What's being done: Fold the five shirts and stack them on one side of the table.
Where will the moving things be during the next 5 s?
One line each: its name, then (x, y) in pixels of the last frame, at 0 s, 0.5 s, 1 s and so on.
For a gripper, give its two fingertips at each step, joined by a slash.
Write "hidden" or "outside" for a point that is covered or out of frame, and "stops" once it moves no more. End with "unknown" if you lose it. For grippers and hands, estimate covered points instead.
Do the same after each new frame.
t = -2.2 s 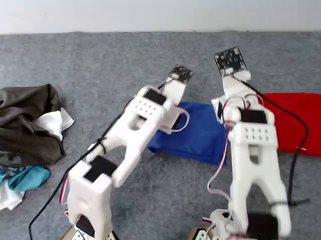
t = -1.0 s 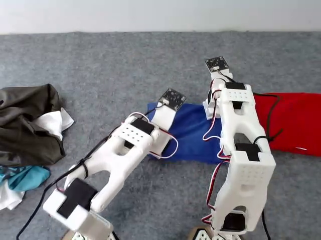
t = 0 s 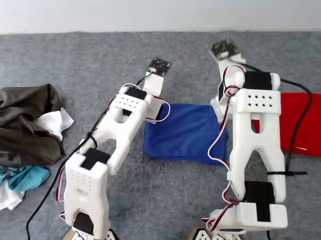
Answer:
blue shirt: (185, 133) (185, 133) (185, 133) (185, 133) (185, 133) (184, 131) (205, 118) (248, 101) (285, 107) (296, 120) (296, 121)
left gripper: (150, 113)/(153, 114) (147, 109)/(150, 111) (129, 108)/(132, 109) (99, 128)/(102, 129) (94, 148)/(97, 148) (94, 148)/(97, 148) (94, 148)/(97, 148) (94, 148)/(97, 148) (94, 148)/(97, 148) (94, 148)/(97, 148) outside
right gripper: (226, 122)/(223, 124) (222, 153)/(219, 154) (228, 154)/(221, 155) (226, 150)/(209, 148) (209, 144)/(193, 139) (202, 140)/(195, 138) (222, 128)/(219, 127) (262, 113)/(259, 113) (300, 120)/(297, 119) (320, 130)/(317, 128) (288, 120)/(285, 119)

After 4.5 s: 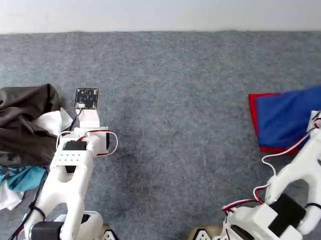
dark brown printed shirt: (26, 127) (26, 127) (26, 127) (27, 127) (40, 122) (83, 107) (103, 112) (123, 117) (135, 121) (132, 135) (136, 147)
left gripper: (94, 148)/(97, 148) outside outside outside (56, 130)/(59, 129) (118, 118)/(121, 119) (96, 128)/(99, 128) (74, 138)/(77, 136) (61, 144)/(64, 142) (58, 144)/(61, 141) (54, 143)/(57, 140)
right gripper: (320, 130)/(317, 128) (288, 120)/(285, 119) (256, 110)/(252, 110) (230, 103)/(226, 102) (232, 103)/(228, 102) (233, 107)/(228, 107) (199, 125)/(193, 127) (166, 142)/(157, 148) (145, 147)/(138, 153) (143, 144)/(140, 146) (160, 132)/(157, 134)

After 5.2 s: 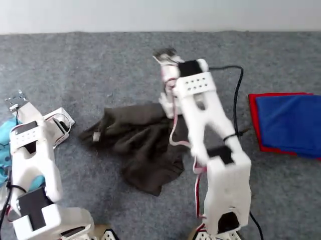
dark brown printed shirt: (144, 140) (158, 137) (160, 137) (160, 137) (159, 132) (163, 126) (167, 123) (166, 127) stops
right gripper: (177, 114)/(174, 116) (204, 105)/(198, 108) (187, 93)/(178, 97) (149, 120)/(139, 126) (150, 100)/(145, 104) (170, 76)/(165, 78) (177, 75)/(170, 78) (157, 99)/(148, 104) (146, 110)/(138, 117) (150, 116)/(142, 122) (150, 113)/(143, 118)

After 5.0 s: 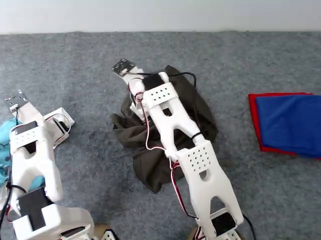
dark brown printed shirt: (166, 127) (166, 127) (166, 127) (162, 122) (163, 119) (166, 124) (172, 126) (172, 127) (166, 128) (163, 129) (162, 129)
left gripper: (54, 143)/(57, 140) (54, 143)/(57, 140) (54, 143)/(57, 140) (54, 143)/(57, 140) (75, 107)/(78, 104) (124, 86)/(127, 83) (132, 97)/(140, 91) (123, 99)/(129, 95) (93, 106)/(100, 104) (94, 91)/(103, 84) (120, 85)/(129, 76)
right gripper: (150, 113)/(143, 118) (153, 106)/(150, 108) (154, 102)/(151, 104) (172, 76)/(169, 77) (203, 76)/(200, 77) (238, 97)/(235, 99) (258, 100)/(255, 101) (262, 101)/(259, 102) (234, 103)/(231, 104) (212, 106)/(209, 107) (206, 106)/(203, 107)

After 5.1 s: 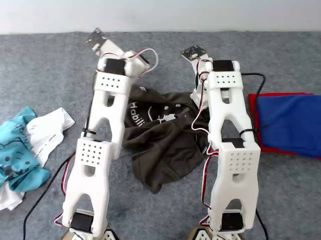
left gripper: (125, 85)/(134, 76) (119, 94)/(126, 86) (117, 94)/(123, 88) (114, 94)/(118, 91) (114, 93)/(119, 87) (113, 92)/(120, 85) (115, 93)/(120, 87) stops

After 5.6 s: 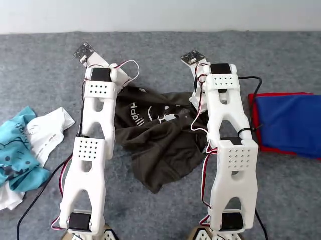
dark brown printed shirt: (162, 129) (161, 132) (157, 135) (153, 139) (149, 142) stops
left gripper: (115, 94)/(118, 91) (112, 104)/(115, 101) (98, 109)/(104, 104) (81, 113)/(91, 105) (69, 117)/(82, 108) (76, 121)/(88, 113) (78, 115)/(91, 106) (78, 117)/(92, 110) (77, 112)/(90, 105) (75, 107)/(89, 100) (74, 103)/(88, 97)
right gripper: (204, 109)/(201, 110) (207, 109)/(204, 110) (209, 112)/(206, 114) (211, 116)/(208, 118) (212, 119)/(209, 121) stops

